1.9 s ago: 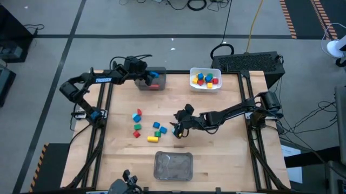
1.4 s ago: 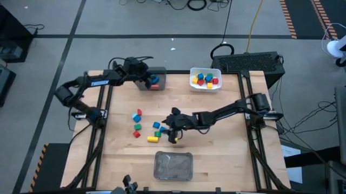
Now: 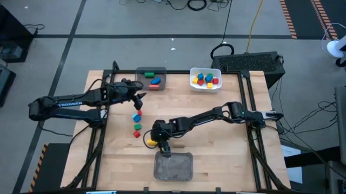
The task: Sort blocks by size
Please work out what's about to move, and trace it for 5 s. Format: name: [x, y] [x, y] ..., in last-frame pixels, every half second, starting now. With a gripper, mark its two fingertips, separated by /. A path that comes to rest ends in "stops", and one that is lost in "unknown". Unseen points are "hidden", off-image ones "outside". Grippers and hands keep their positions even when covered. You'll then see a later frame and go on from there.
yellow cylinder: [152, 142] [151, 143] [150, 143] [148, 147] [146, 151] [146, 151] [146, 150] [147, 150] [148, 148] [149, 137] [150, 118]
robot's left gripper: [143, 88]/[146, 93] [144, 87]/[147, 92] [145, 85]/[148, 90] [145, 84]/[149, 89] [147, 92]/[149, 98] [141, 131]/[139, 137] [145, 146]/[141, 153] [147, 146]/[145, 152] [149, 145]/[147, 151] [150, 139]/[149, 143] [150, 115]/[150, 120]
robot's right gripper: [155, 145]/[154, 137] [155, 144]/[154, 137] [156, 139]/[155, 135] [153, 136]/[153, 131] [156, 136]/[156, 127] [170, 128]/[171, 119] [183, 128]/[185, 120] [184, 129]/[186, 121] stops

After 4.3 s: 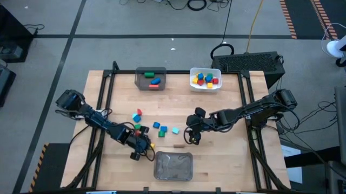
yellow cylinder: [149, 144] [150, 126] [150, 107] [149, 88] [149, 74] [149, 77] [148, 80] [149, 83] stops
plain wooden cylinder: [179, 145] [179, 145] [179, 145] [179, 145] [179, 145] [179, 145] [179, 145] [179, 145] [179, 144] [179, 143] [175, 127]
robot's left gripper: [150, 143]/[148, 148] [149, 126]/[149, 131] [152, 100]/[152, 105] [149, 79]/[151, 83] [148, 73]/[151, 76] [149, 76]/[151, 80] [150, 76]/[153, 80] [156, 80]/[158, 85] [161, 89]/[162, 95] [163, 98]/[163, 104] [163, 106]/[163, 112]
robot's right gripper: [185, 131]/[187, 123] [185, 131]/[187, 123] [184, 131]/[186, 123] [183, 134]/[185, 126] [178, 135]/[180, 128] [178, 136]/[180, 128] [178, 138]/[180, 130] [180, 143]/[180, 135] [181, 146]/[181, 139] [180, 143]/[180, 139] [176, 129]/[177, 125]

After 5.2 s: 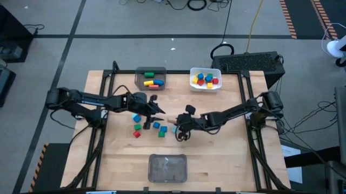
plain wooden cylinder: [172, 120] [172, 118] [171, 118] [170, 118] [169, 118] [169, 118] [169, 117] [162, 100] [154, 84] [147, 78] [144, 79]
robot's left gripper: [165, 113]/[164, 119] [170, 115]/[168, 121] [168, 116]/[167, 123] [169, 112]/[167, 123] [170, 114]/[168, 121] [169, 115]/[168, 121] [170, 116]/[169, 120] [165, 102]/[166, 106] [153, 81]/[155, 85] [148, 76]/[150, 79] [146, 76]/[149, 79]
robot's right gripper: [174, 123]/[176, 119] [173, 121]/[175, 117] [172, 121]/[174, 117] [171, 121]/[173, 117] [171, 121]/[172, 117] [170, 121]/[171, 117] [170, 121]/[171, 116] [172, 119]/[175, 113] stops

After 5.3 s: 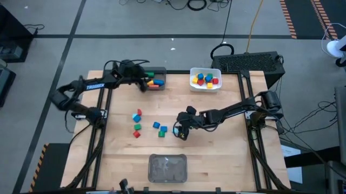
light blue block: [175, 130] [175, 130] [175, 130] [175, 129] [174, 129] [172, 137] [171, 145] [170, 160] [173, 164] [173, 164] hidden
robot's left gripper: [149, 76]/[152, 80] [158, 97]/[157, 102] [159, 102]/[159, 107] [164, 108]/[163, 113] [164, 117]/[163, 122] [167, 124]/[165, 130] [167, 115]/[167, 121] [166, 110]/[166, 116] [164, 111]/[166, 116] [159, 112]/[161, 116] [157, 113]/[159, 117]
robot's right gripper: [175, 126]/[177, 120] [175, 132]/[177, 124] [175, 134]/[178, 125] [175, 131]/[177, 127] [173, 131]/[175, 127] [170, 132]/[171, 128] [172, 147]/[172, 143] [173, 161]/[171, 156] [175, 165]/[174, 161] [176, 165]/[173, 160] [175, 160]/[169, 153]

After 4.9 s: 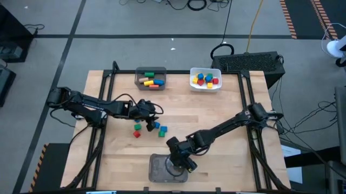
blue cube: [164, 129] [164, 129] hidden hidden hidden hidden [162, 137] [164, 148] [169, 168] stops
robot's left gripper: [156, 113]/[159, 118] [156, 111]/[159, 116] [154, 112]/[156, 117] [150, 108]/[152, 113] [150, 108]/[152, 113] [150, 108]/[152, 113] [149, 106]/[152, 111] [149, 101]/[152, 106] stops
robot's right gripper: [177, 165]/[171, 157] [168, 139]/[165, 131] [163, 130]/[162, 123] [164, 130]/[163, 122] [163, 133]/[162, 126] [163, 130]/[163, 126] [163, 135]/[162, 131] [164, 150]/[163, 145] [170, 167]/[167, 163] [171, 170]/[168, 166] [171, 170]/[166, 163]

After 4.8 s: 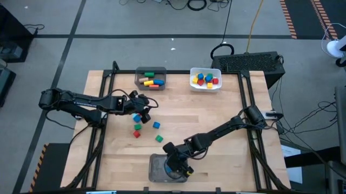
blue cube: [156, 125] [156, 125] [156, 125] [156, 125] [156, 125] [155, 125] [155, 125] [155, 126] hidden hidden [178, 143]
robot's right gripper: [172, 170]/[167, 164] [164, 154]/[161, 146] [156, 131]/[158, 124] [156, 127]/[158, 121] [155, 127]/[157, 121] [155, 124]/[157, 118] [155, 122]/[156, 121] [156, 129]/[156, 127] [158, 145]/[158, 143] [165, 159]/[165, 158] [162, 141]/[162, 138]

